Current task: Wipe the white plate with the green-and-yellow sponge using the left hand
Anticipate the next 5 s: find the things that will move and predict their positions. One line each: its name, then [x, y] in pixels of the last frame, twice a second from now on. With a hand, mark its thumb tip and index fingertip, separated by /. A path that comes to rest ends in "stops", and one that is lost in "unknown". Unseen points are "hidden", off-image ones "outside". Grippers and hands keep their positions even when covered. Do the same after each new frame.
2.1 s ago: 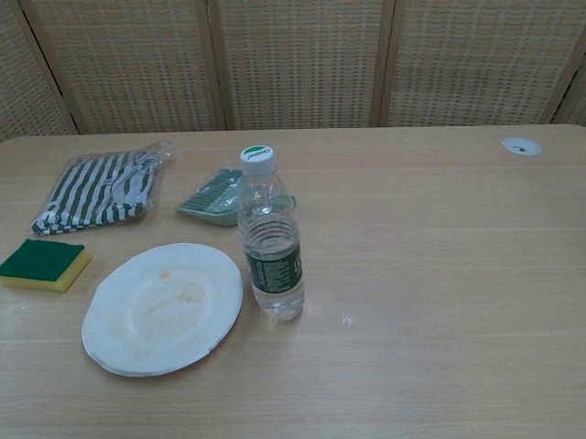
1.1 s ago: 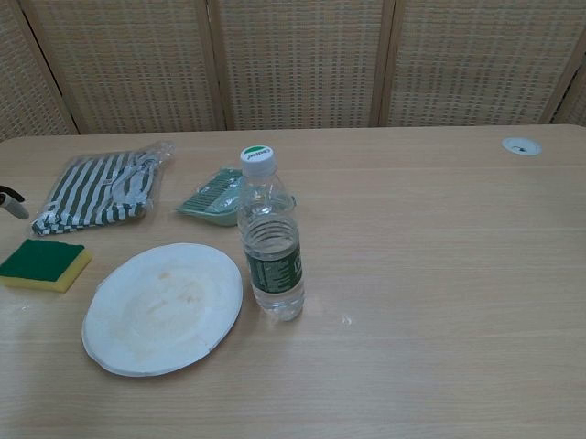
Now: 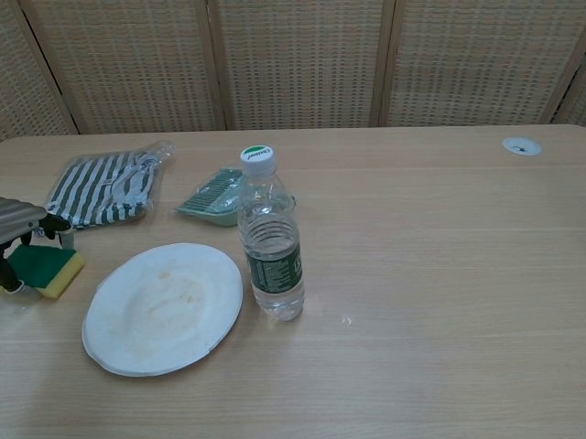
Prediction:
green-and-yellow sponge: [39, 271] [90, 251] [141, 248] [156, 265] [165, 269] [172, 264] [175, 269] [187, 255] [184, 242] [192, 259] [201, 245]
white plate: [162, 309] [162, 309] [162, 309] [165, 310] [170, 312] [172, 310] [171, 307] [173, 302] [172, 296] [173, 294] [177, 292]
left robot hand: [40, 296]/[69, 250] [96, 271]/[113, 218] [148, 264]/[157, 208] [164, 279]/[171, 226] [174, 284]/[179, 231] [180, 278]/[186, 225] [183, 284]/[188, 231] [196, 270]/[200, 216] [194, 258]/[196, 204] [203, 273]/[207, 225] [212, 261]/[213, 209]

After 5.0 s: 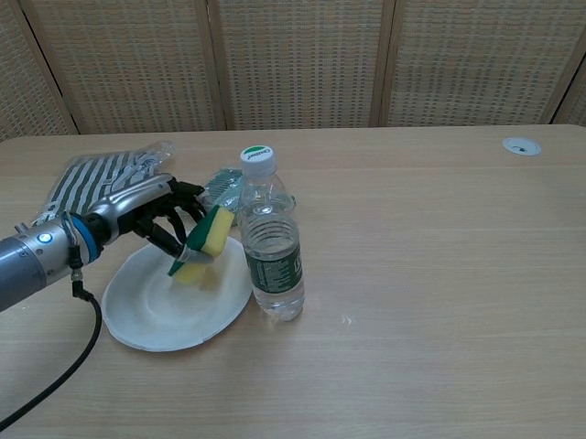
green-and-yellow sponge: [201, 245] [209, 263] [172, 272] [153, 276] [151, 277] [139, 282] [138, 297] [152, 293] [165, 287] [149, 256] [103, 216]
white plate: [177, 292] [173, 296] [136, 313] [134, 313] [138, 315] [140, 313] [142, 314] [145, 315] stops
left robot hand: [212, 261]/[213, 209] [221, 281]/[224, 233] [179, 290]/[194, 238] [160, 294]/[175, 246] [156, 298]/[175, 248] [134, 308]/[167, 260] [126, 325]/[168, 284] [141, 319]/[180, 279] [156, 312]/[192, 272] [138, 280]/[175, 239] [89, 236]/[129, 185]

